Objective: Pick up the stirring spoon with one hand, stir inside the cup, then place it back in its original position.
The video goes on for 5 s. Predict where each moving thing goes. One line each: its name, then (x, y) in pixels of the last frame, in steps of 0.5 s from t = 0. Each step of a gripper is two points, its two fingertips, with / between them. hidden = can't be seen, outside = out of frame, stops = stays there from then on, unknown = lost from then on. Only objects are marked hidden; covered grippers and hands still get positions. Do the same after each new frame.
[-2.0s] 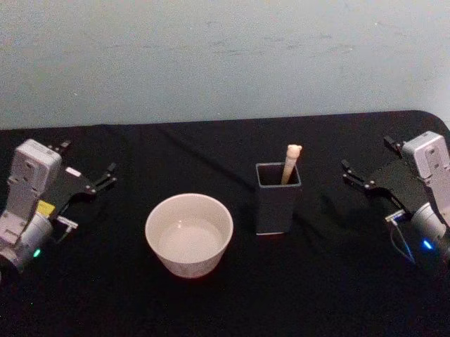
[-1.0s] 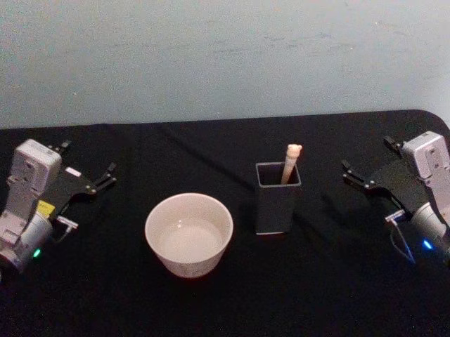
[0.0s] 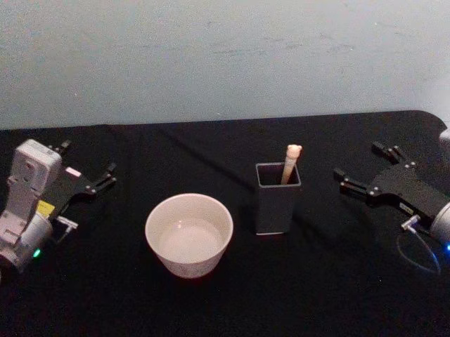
metal spoon with bear-shaped handle: (285, 183) (285, 183) (285, 183) (285, 183) (285, 183) (285, 183) (285, 183) (285, 182) (287, 180) (288, 179) (291, 174)
robot's right gripper: (340, 171)/(377, 146) (312, 179)/(345, 152) (289, 174)/(319, 148) (281, 167)/(311, 142) (279, 162)/(309, 138) (278, 165)/(308, 140) (279, 163)/(306, 141) (286, 157)/(300, 145) (290, 154)/(297, 149) (291, 154)/(298, 149) (296, 148)/(303, 143)

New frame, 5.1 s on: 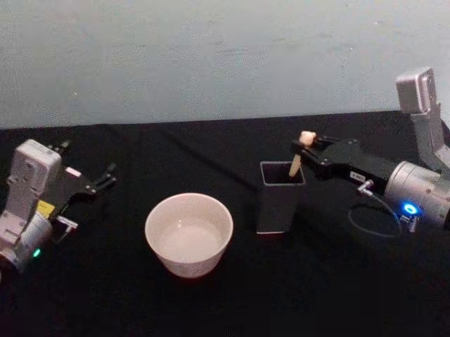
metal spoon with bear-shaped handle: (292, 173) (297, 144) (300, 119) (286, 114) (258, 138) (233, 163) (218, 182) (208, 197) (204, 200) (201, 203) (197, 206)
robot's right gripper: (298, 144)/(305, 139) (308, 111)/(316, 106) (315, 82)/(324, 78) (301, 77)/(309, 73) (265, 102)/(273, 98) (236, 130)/(243, 125) (217, 151)/(224, 144) (205, 167)/(212, 160) (204, 169)/(211, 162) (204, 169)/(211, 162) (192, 176)/(199, 169)

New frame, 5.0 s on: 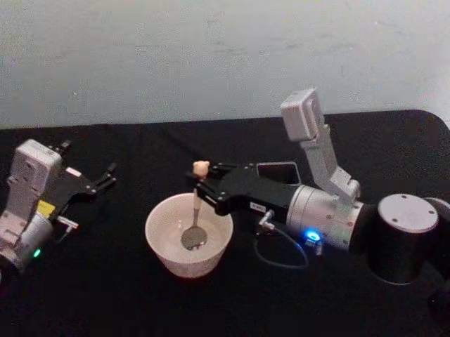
metal spoon with bear-shaped handle: (197, 206) (199, 203) (201, 200) (202, 197) (193, 220) (181, 226) (178, 209) (193, 199) (200, 210) (189, 213) (176, 205)
robot's right gripper: (192, 176)/(199, 169) (173, 185)/(180, 177) (180, 170)/(188, 164) (198, 169)/(206, 162) (192, 194)/(199, 187) (169, 202)/(176, 194) (168, 180)/(176, 173) (190, 167)/(197, 161) (203, 176)/(211, 169) (182, 189)/(189, 181) (164, 176)/(172, 169)

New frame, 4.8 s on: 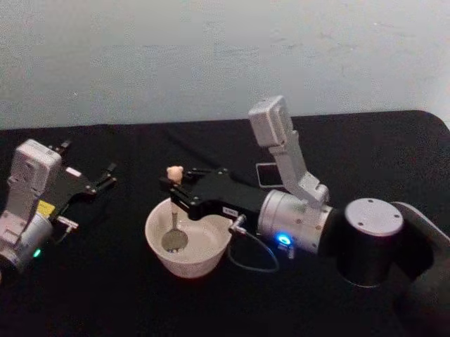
metal spoon with bear-shaped handle: (174, 211) (181, 198) (197, 198) (192, 216) (179, 220) (185, 204) (192, 193) (196, 188) (199, 183) (217, 159) (241, 133)
robot's right gripper: (167, 181)/(174, 174) (173, 168)/(181, 162) (195, 166)/(202, 160) (193, 187)/(201, 180) (169, 193)/(176, 186) (173, 173)/(181, 166) (197, 172)/(205, 166) (197, 177)/(205, 170) (195, 160)/(203, 154) (212, 123)/(221, 119) (245, 96)/(254, 94)

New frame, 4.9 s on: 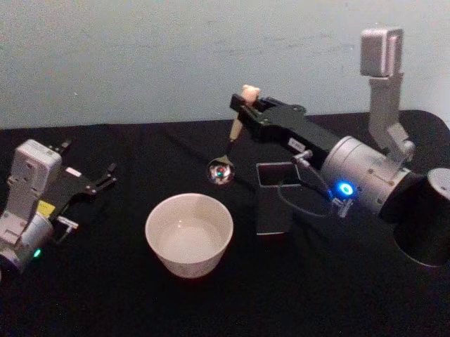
metal spoon with bear-shaped handle: (234, 136) (269, 121) (295, 123) (295, 136) (293, 147) (295, 158) (293, 166) (290, 174) (288, 180) stops
robot's right gripper: (239, 99)/(248, 97) (276, 85)/(285, 83) (306, 86)/(315, 85) (306, 101)/(315, 101) (302, 112)/(311, 112) (304, 124)/(313, 124) (303, 134)/(312, 133) (296, 143)/(305, 143) (292, 149)/(301, 149) stops

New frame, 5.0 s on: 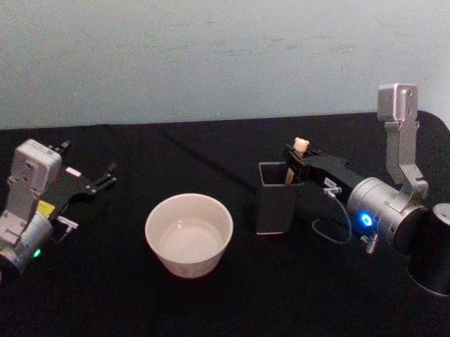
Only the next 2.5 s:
robot's right gripper: (291, 150)/(301, 150) (281, 150)/(309, 148) (284, 130)/(323, 129) (328, 95)/(370, 102) (321, 150)/(363, 151) (321, 152)/(362, 153)

